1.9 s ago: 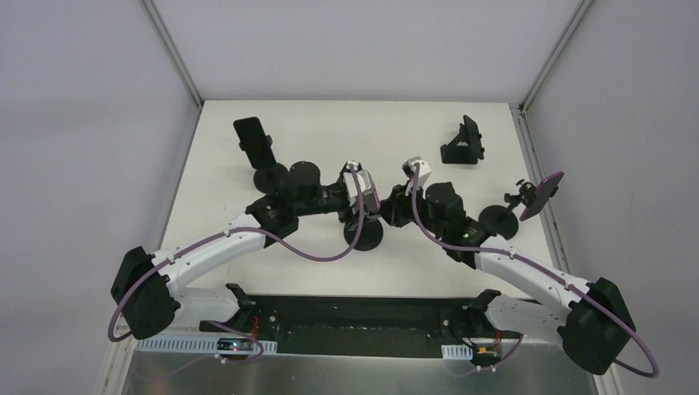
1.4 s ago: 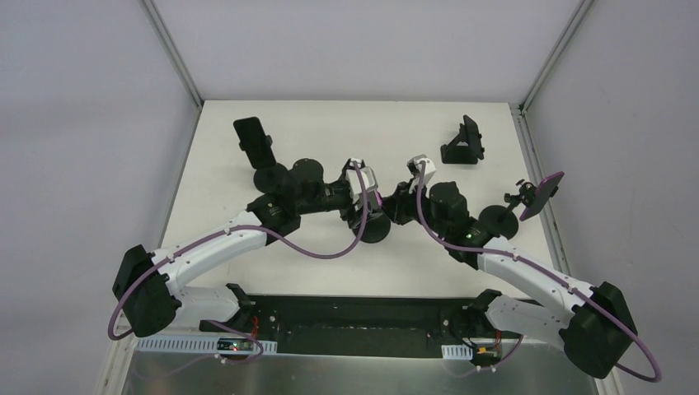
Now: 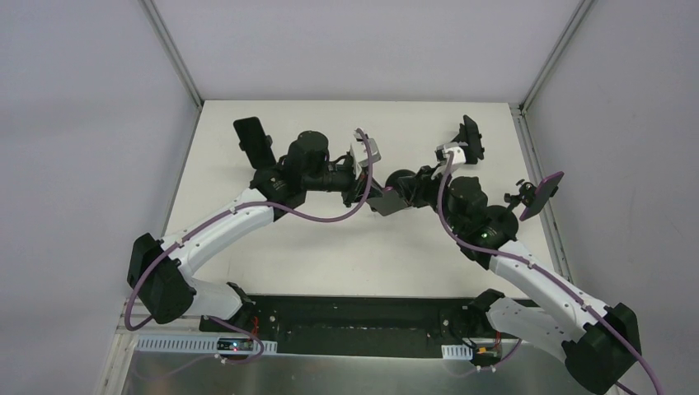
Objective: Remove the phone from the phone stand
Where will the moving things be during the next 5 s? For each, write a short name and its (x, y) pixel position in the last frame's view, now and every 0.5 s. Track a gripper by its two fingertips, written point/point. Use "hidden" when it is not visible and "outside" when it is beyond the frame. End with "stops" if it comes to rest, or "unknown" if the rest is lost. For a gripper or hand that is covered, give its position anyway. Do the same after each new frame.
purple phone: (378, 196) (366, 194) (356, 190) (352, 181) (348, 172) (346, 167) (346, 166) (346, 166) (346, 167) (348, 168) (372, 178)
black round-base phone stand: (394, 193) (383, 202) (371, 208) (361, 206) (351, 205) (347, 204) (347, 204) (347, 204) (347, 204) (349, 205) (368, 218)
robot's left gripper: (385, 192)/(385, 192) (371, 192)/(371, 192) (360, 176)/(360, 177) (350, 165)/(350, 165) (351, 154)/(366, 159) (335, 140)/(365, 151) (291, 152)/(320, 159) (278, 164)/(307, 169) (276, 164)/(305, 168) (275, 166)/(304, 170) (283, 168)/(309, 175)
robot's right gripper: (399, 178)/(405, 177) (410, 179)/(432, 174) (402, 196)/(421, 186) (399, 197)/(418, 188) (399, 197)/(418, 188) (392, 199)/(412, 188) (358, 182)/(379, 166) (341, 176)/(362, 159) (330, 177)/(350, 157) (331, 174)/(347, 159) (358, 189)/(367, 168)

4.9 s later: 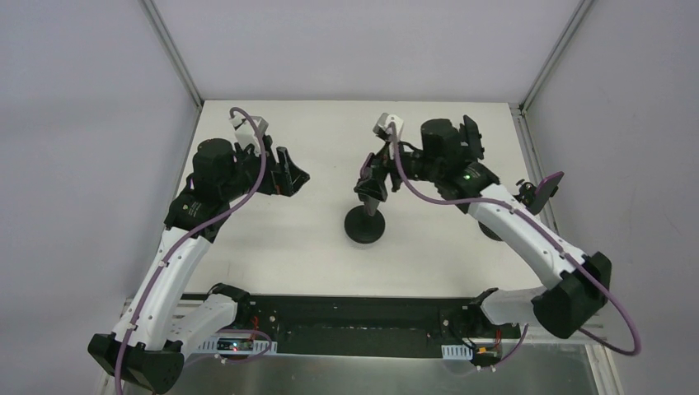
purple phone: (368, 173) (400, 217) (421, 249) (416, 241) (406, 229) (393, 216) (382, 205) (383, 205) (383, 205) (380, 206) (377, 206)
black round-base phone stand: (366, 214) (390, 254) (395, 279) (394, 273) (390, 266) (382, 253) (375, 242) (373, 243) stops
robot's left gripper: (281, 168)/(309, 174) (296, 178)/(317, 190) (319, 196)/(335, 218) (338, 211)/(345, 240) (363, 224)/(365, 260) (377, 211)/(384, 247) (381, 204)/(390, 239) (381, 206)/(392, 235) (386, 216)/(392, 237) (382, 216)/(389, 236) (374, 217)/(383, 236)
robot's right gripper: (354, 187)/(364, 167) (393, 243)/(388, 213) (414, 276)/(402, 243) (415, 278)/(403, 246) (395, 253)/(393, 224) (374, 233)/(380, 207) (365, 220)/(378, 198) (363, 216)/(376, 195) (366, 220)/(379, 198) (364, 216)/(382, 193) (357, 207)/(380, 189)

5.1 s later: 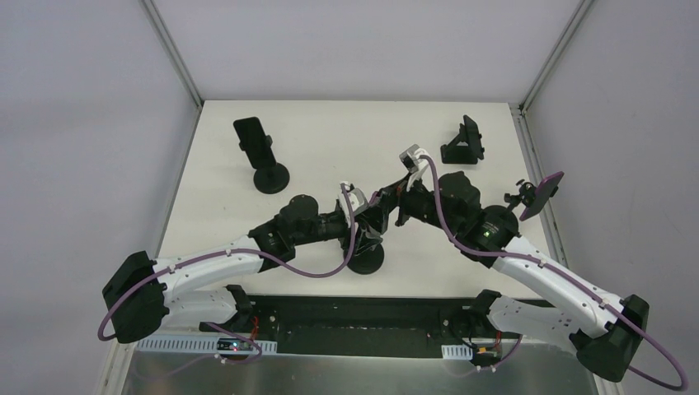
robot's right gripper: (356, 211)/(378, 192) (359, 225)/(377, 203) (355, 223)/(372, 202) (355, 220)/(372, 201) (355, 221)/(376, 199) (354, 221)/(374, 199) (355, 219)/(368, 202) (358, 215)/(372, 198) (358, 210)/(371, 192) (360, 212)/(369, 192) (366, 221)/(372, 199)

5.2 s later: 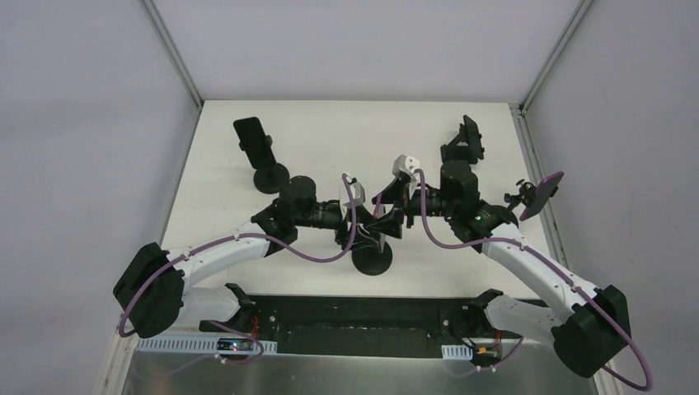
purple phone: (379, 215) (379, 211) (378, 205) (378, 202) (378, 200) (379, 198) (383, 197) stops
robot's left gripper: (378, 225)/(380, 243) (380, 225)/(381, 242) (378, 215)/(384, 234) (380, 213)/(385, 230) (380, 211)/(385, 229) (379, 210)/(384, 228) (383, 217)/(384, 231) (378, 205)/(386, 232) (380, 206)/(387, 230) (386, 205)/(391, 223) (389, 204)/(392, 219)
robot's right gripper: (368, 223)/(373, 201) (370, 223)/(375, 201) (362, 212)/(375, 193) (362, 208)/(377, 192) (361, 204)/(374, 188) (367, 204)/(374, 186) (380, 209)/(384, 190) (365, 197)/(379, 183) (366, 203)/(380, 188) stops

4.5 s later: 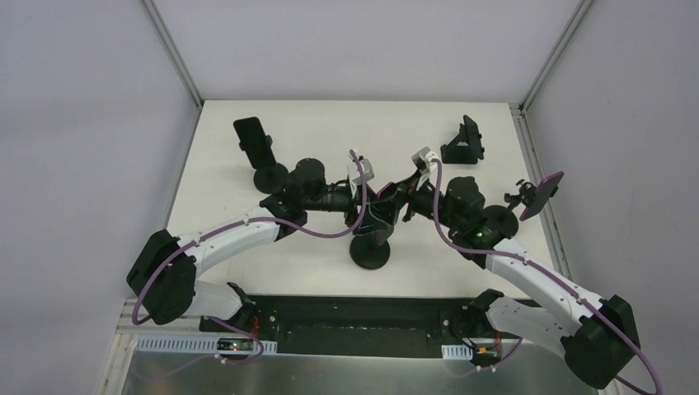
black round-base phone stand: (374, 238) (377, 239) (381, 241) (382, 239) (384, 238) stops
robot's left gripper: (386, 204)/(391, 224) (389, 204)/(392, 219) (389, 205)/(391, 221) (389, 206)/(391, 223) (389, 207)/(392, 224) (390, 207)/(393, 224) (391, 208)/(394, 225) (392, 208)/(395, 225) (393, 210)/(396, 227) (396, 216)/(398, 233) (396, 216)/(398, 233)
robot's right gripper: (367, 204)/(381, 190) (370, 199)/(385, 188) (371, 202)/(387, 188) (370, 200)/(387, 187) (370, 199)/(387, 185) (371, 197)/(388, 183) (371, 194)/(389, 181) (372, 192)/(390, 178) (371, 193)/(392, 177) (378, 184)/(402, 168) (375, 198)/(398, 184)

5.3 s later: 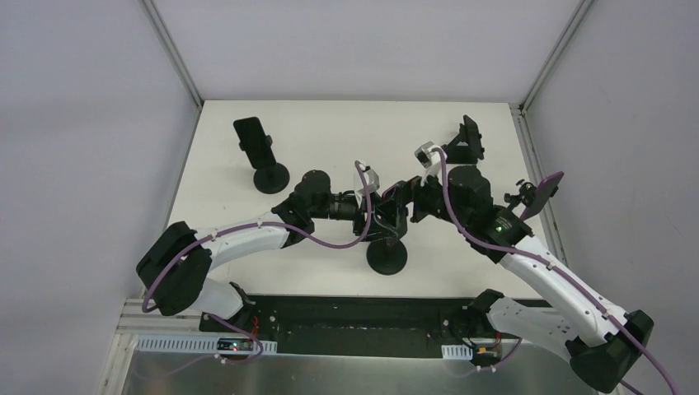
robot's right gripper: (374, 208)/(398, 193) (375, 214)/(398, 200) (377, 214)/(395, 201) (378, 214)/(395, 201) (377, 212)/(395, 199) (376, 211)/(394, 198) (374, 212)/(391, 198) (373, 213)/(390, 198) (373, 212)/(390, 196) (372, 209)/(387, 193) (372, 208)/(382, 190)

